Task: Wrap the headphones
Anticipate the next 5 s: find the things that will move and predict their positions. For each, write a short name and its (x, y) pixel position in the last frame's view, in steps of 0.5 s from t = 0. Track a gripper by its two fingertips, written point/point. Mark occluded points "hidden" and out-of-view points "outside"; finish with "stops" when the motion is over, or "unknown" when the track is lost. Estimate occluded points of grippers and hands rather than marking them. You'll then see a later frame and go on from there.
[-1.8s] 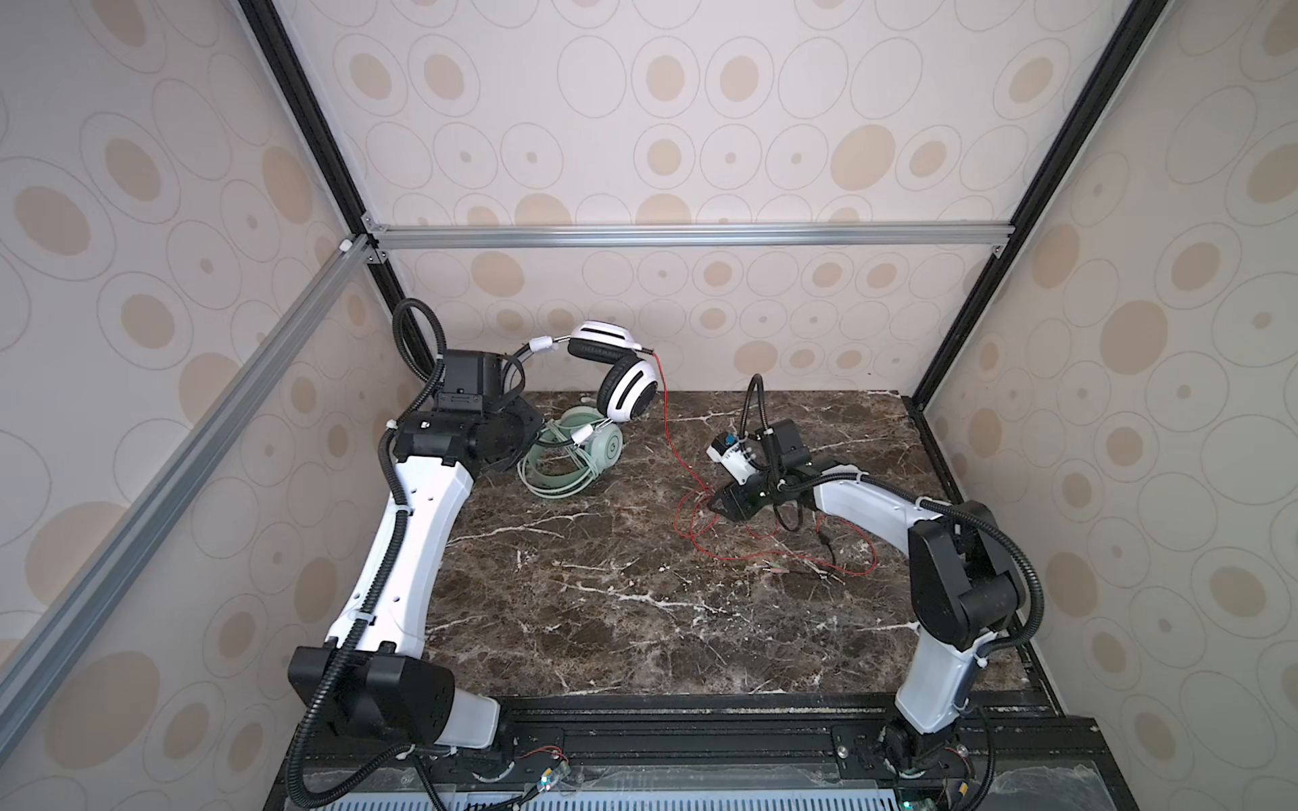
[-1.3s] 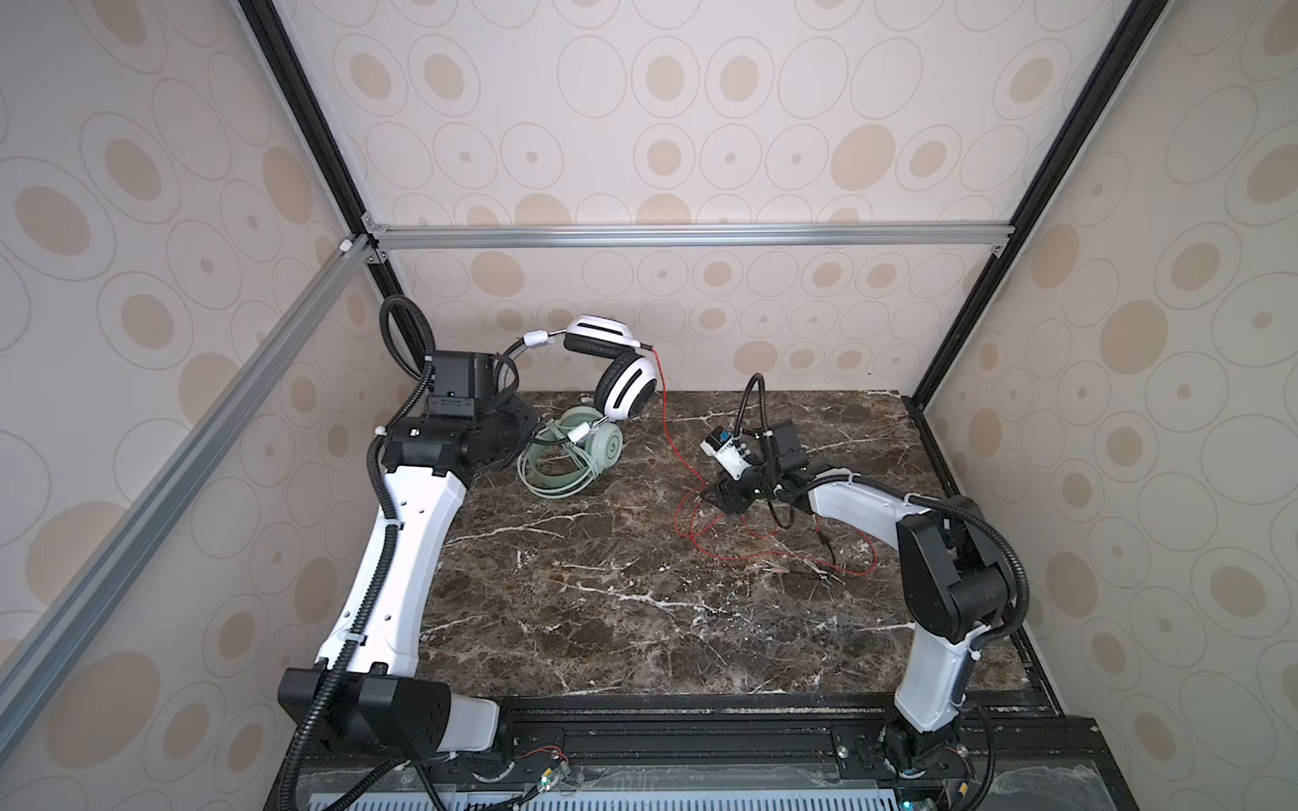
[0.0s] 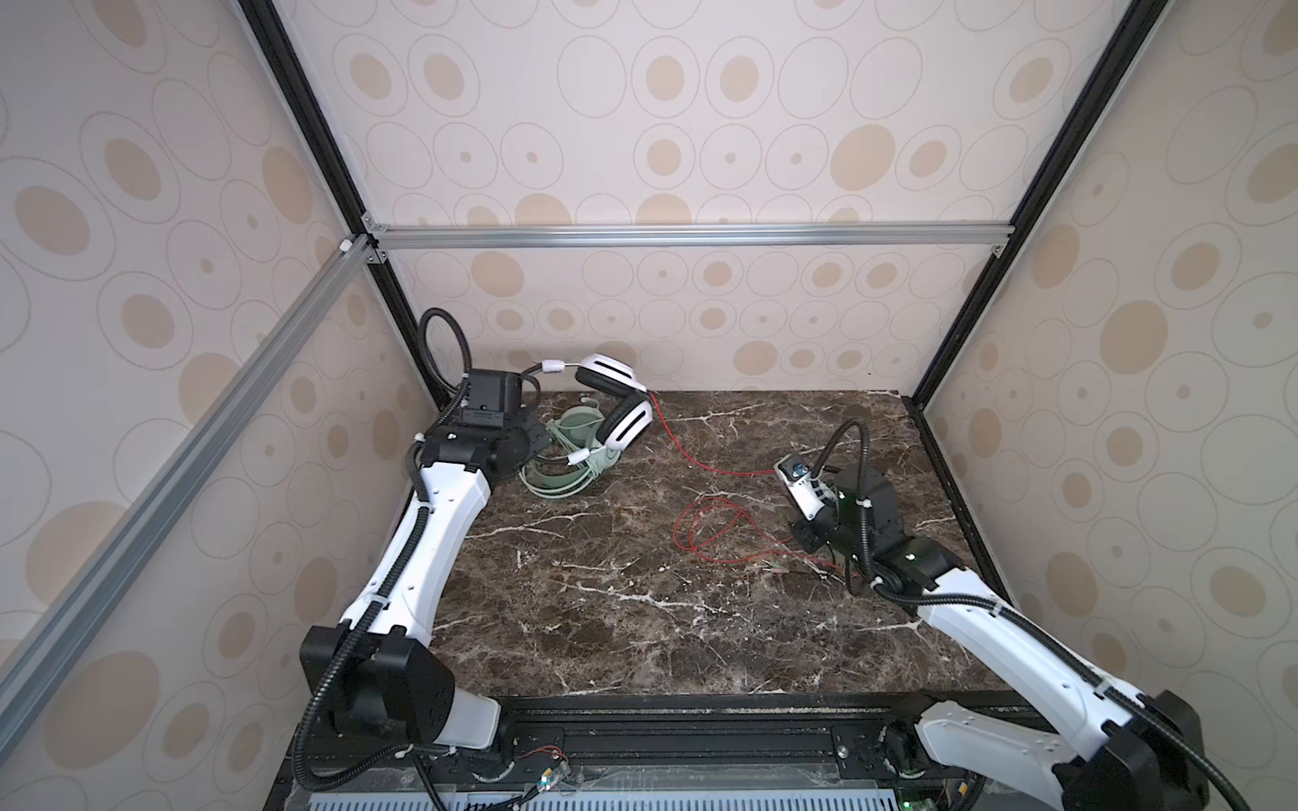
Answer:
white and black headphones with red cable: (598, 408) (679, 466) (718, 503) (739, 516) (745, 521) (749, 523) (752, 532) (755, 539) (755, 539) (758, 536) (742, 504)
robot's left gripper: (527, 441)/(531, 439) (613, 460)/(616, 459) (646, 479)/(650, 480) (675, 484)/(678, 485) (681, 487)/(684, 489) (682, 487)/(686, 488) (690, 486)/(693, 488) (695, 492)/(698, 493) (694, 491)/(697, 493) (697, 492)/(700, 494) (685, 465)/(688, 466)
robot's right gripper: (789, 496)/(791, 495) (768, 470)/(770, 467) (742, 408)/(744, 405) (774, 387)/(776, 385) (793, 356)/(796, 354) (801, 351)/(803, 349) (798, 367)/(800, 365) (774, 434)/(775, 432) (821, 441)/(823, 440) (842, 461)/(845, 460) (797, 486)/(825, 480)

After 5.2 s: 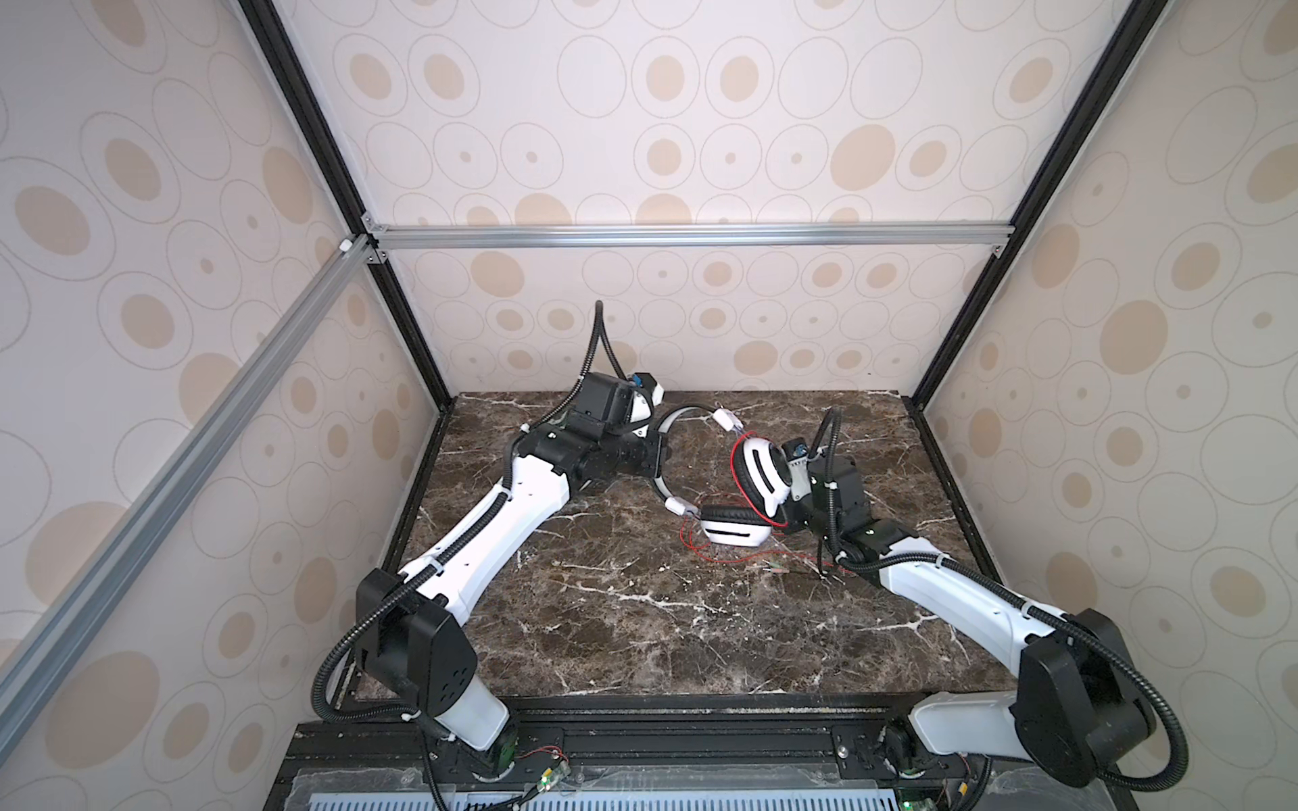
white and black headphones with red cable: (730, 483) (685, 445) (648, 416) (647, 416) (647, 416) (647, 416) (645, 414) (641, 410) (627, 409) (621, 414) (655, 438)
robot's left gripper: (664, 451)/(668, 452) (597, 419)/(600, 419) (578, 408)/(581, 407) (580, 405)/(583, 404) (580, 405)/(583, 404) (579, 405)/(582, 404) (579, 405)/(582, 404) (571, 404)/(574, 403) (554, 416)/(558, 415) (544, 423)/(548, 422) (578, 436)/(582, 435)
robot's right gripper: (766, 494)/(800, 483) (741, 501)/(770, 500) (715, 456)/(739, 455) (666, 475)/(680, 476) (666, 512)/(678, 512) (609, 532)/(628, 522) (614, 506)/(624, 504) (638, 540)/(639, 539) (611, 606)/(612, 604) (650, 579)/(652, 576) (684, 508)/(685, 505)

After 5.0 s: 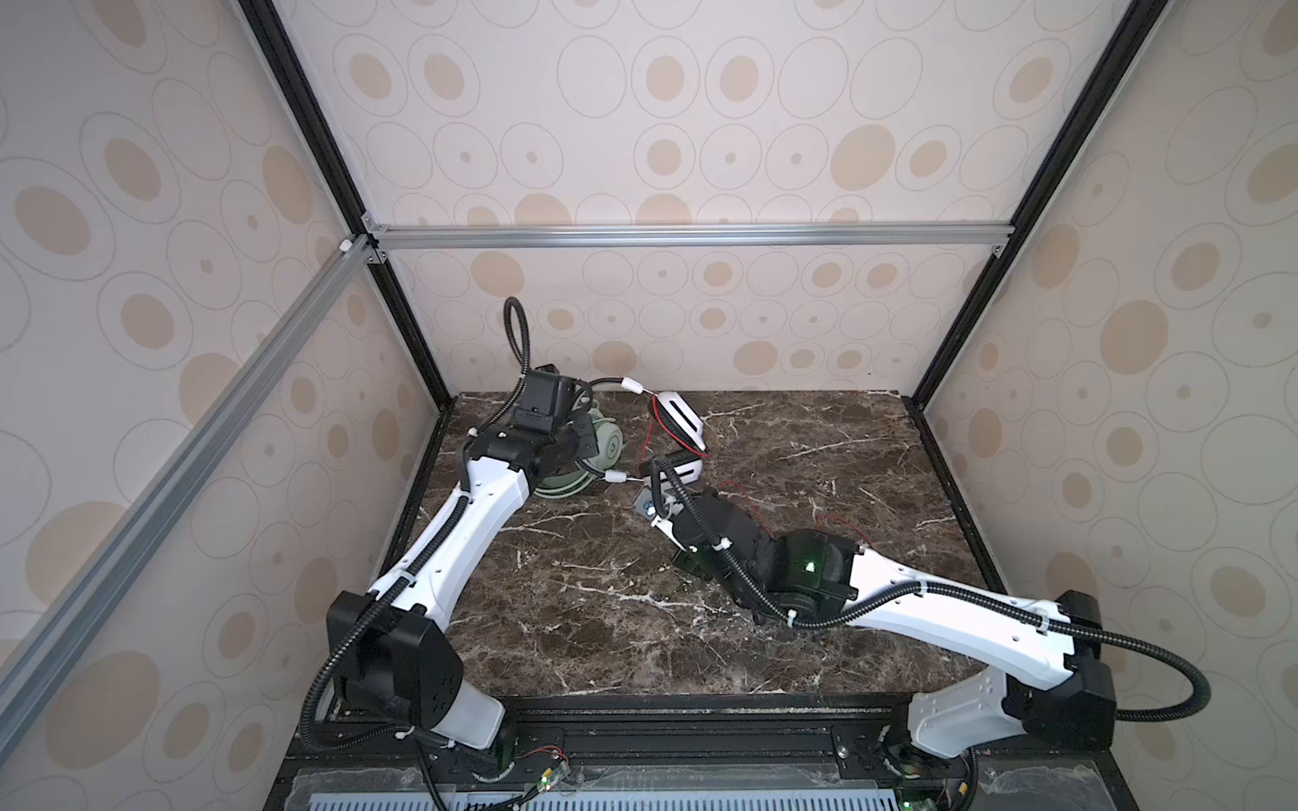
white and black headphones with red cable: (655, 438) (692, 473) (708, 487) (715, 489) (719, 493) (705, 471) (689, 448) (684, 445) (681, 444) stops
robot's left gripper: (578, 436)/(582, 435) (627, 454)/(630, 455) (637, 456)/(640, 457) (645, 456)/(649, 456) (649, 457)/(653, 458) (644, 444)/(647, 444) (619, 425)/(623, 425) (617, 425)/(620, 425) stops
robot's right gripper: (684, 508)/(685, 505) (738, 462)/(740, 460) (760, 439)/(761, 437) (774, 420)/(776, 418) (763, 435)/(771, 430) (736, 454)/(745, 452) (710, 485)/(718, 485) (727, 503)/(741, 500) (747, 539)/(766, 531) (747, 531)/(768, 520) (741, 522)/(752, 514)

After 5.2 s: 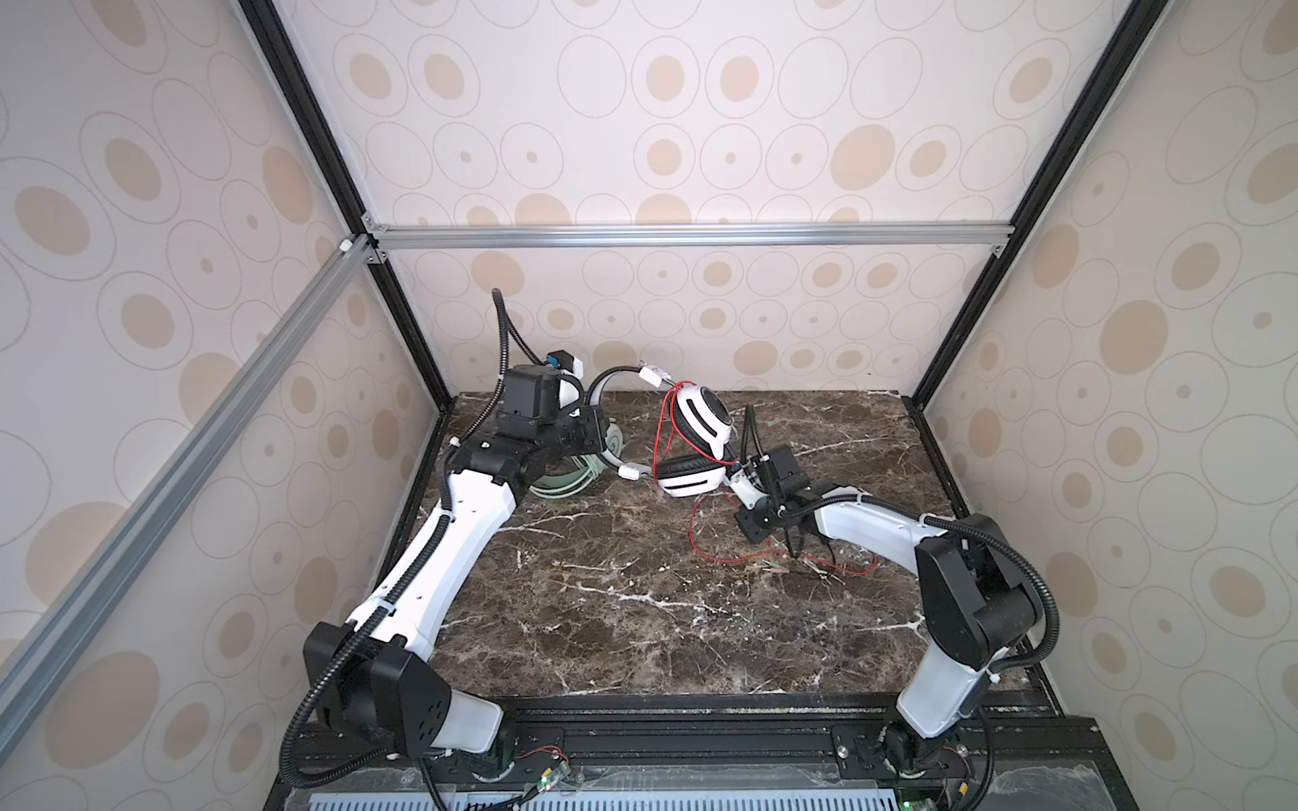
white and black headphones with red cable: (669, 436) (651, 426) (631, 410) (631, 408) (626, 408) (634, 424) (695, 468) (703, 475) (720, 491) (712, 488) (689, 462)
robot's left gripper: (603, 421)/(606, 421) (583, 422)/(586, 420) (555, 426)/(558, 424) (563, 431)/(567, 429) (560, 430)/(563, 428) (554, 435)/(558, 433) (625, 457)/(628, 457) (624, 446)/(628, 447) (651, 453)/(654, 454) (654, 454)/(658, 455) (643, 441)/(646, 441)
robot's right gripper: (741, 520)/(743, 519) (720, 555)/(721, 554) (707, 571)/(708, 569) (667, 587)/(669, 585) (662, 595)/(663, 593) (705, 530)/(707, 527) (735, 456)/(737, 454) (765, 434)/(767, 432) (779, 424)/(782, 420) (778, 431)/(794, 419) (755, 464)/(775, 455)

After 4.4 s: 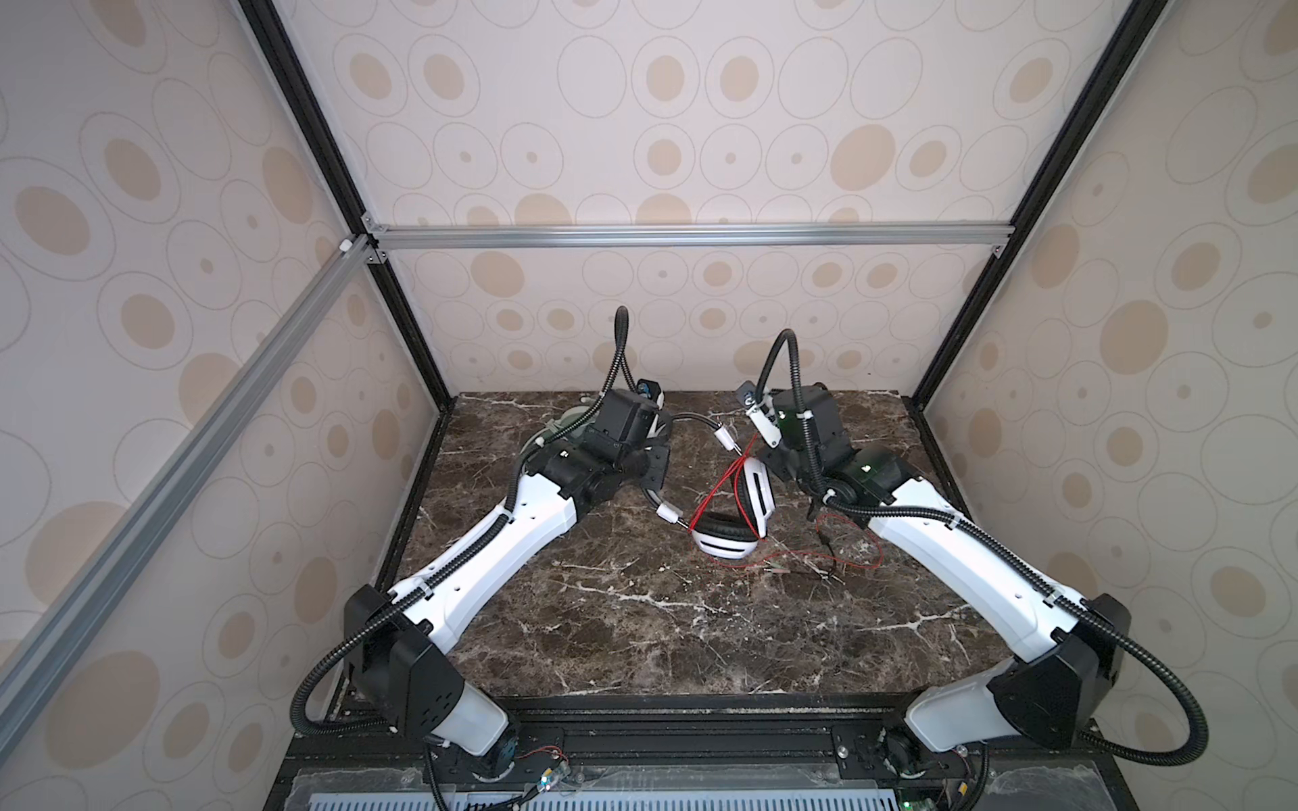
white and black headphones with red cable: (718, 495) (695, 469) (675, 446) (675, 442) (675, 442) (671, 440) (653, 429) (637, 418) (636, 423) (673, 454) (702, 483)
robot's left gripper: (652, 453)/(656, 454) (657, 449)/(660, 450) (607, 424)/(611, 424) (606, 421)/(609, 421) (605, 421)/(609, 421) (603, 421)/(607, 421) (573, 427)/(577, 426) (557, 432)/(560, 430) (559, 438)/(562, 436) (596, 450)/(600, 449) (630, 451)/(633, 452)
robot's right gripper: (777, 428)/(787, 419) (766, 458)/(785, 449) (731, 507)/(751, 499) (683, 533)/(698, 527) (670, 533)/(682, 528) (665, 535)/(666, 534) (669, 585)/(670, 584) (655, 608)/(656, 605) (678, 553)/(679, 551) (725, 487)/(726, 484) (761, 453)/(763, 451)

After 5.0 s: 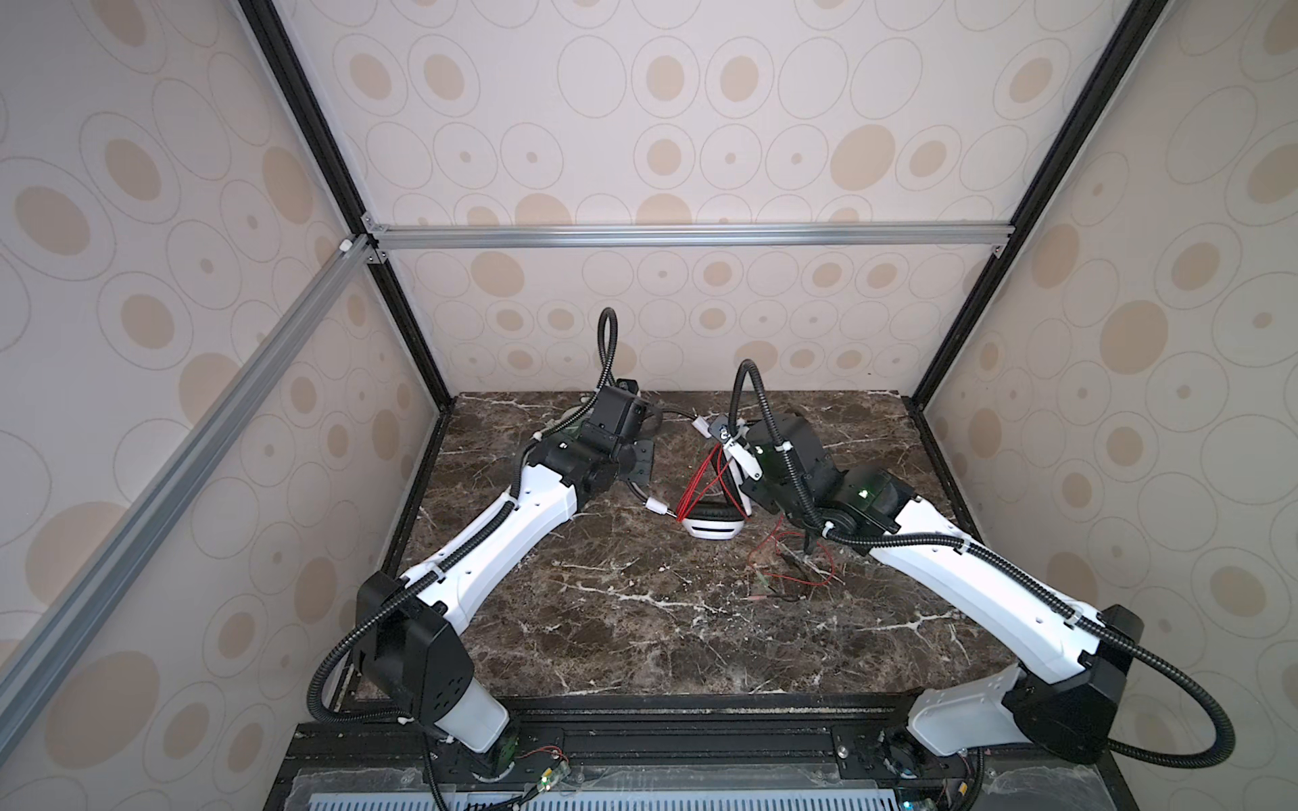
white and black headphones with red cable: (704, 485) (694, 472) (684, 460) (671, 446) stops
robot's left gripper: (633, 452)/(636, 452) (652, 459)/(655, 460) (651, 452)/(655, 453) (588, 427)/(591, 426) stops
robot's right gripper: (762, 453)/(763, 451) (763, 451)/(765, 449) (751, 478)/(771, 466) (737, 507)/(754, 501) (742, 519)/(760, 510) (765, 523)/(788, 517) (776, 541)/(801, 540) (764, 547)/(786, 546) (765, 546)/(787, 544) (767, 501)/(791, 503) (756, 527)/(779, 531)

